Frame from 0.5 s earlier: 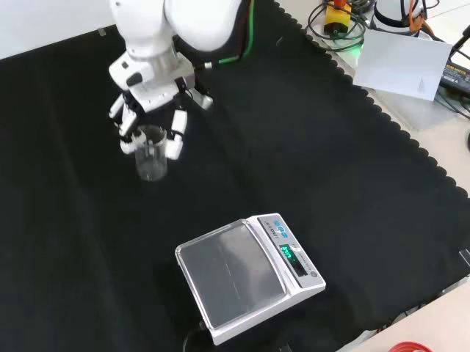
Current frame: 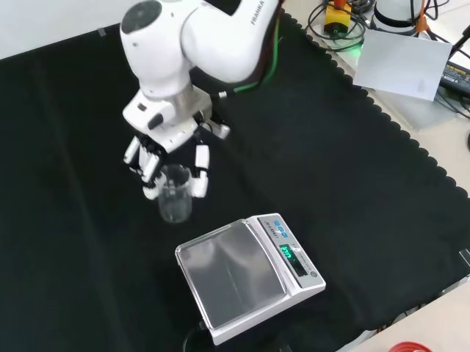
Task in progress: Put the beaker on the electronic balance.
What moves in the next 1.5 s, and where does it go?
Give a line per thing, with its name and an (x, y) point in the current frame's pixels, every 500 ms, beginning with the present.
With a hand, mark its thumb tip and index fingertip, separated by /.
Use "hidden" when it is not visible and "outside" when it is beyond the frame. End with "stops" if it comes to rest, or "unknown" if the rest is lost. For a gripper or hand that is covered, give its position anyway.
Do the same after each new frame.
clear glass beaker: (175, 194) (211, 224) (236, 249) (239, 249)
white robot hand: (196, 193)/(153, 194) (235, 219)/(191, 230) (258, 243)/(217, 261) (271, 242)/(200, 274)

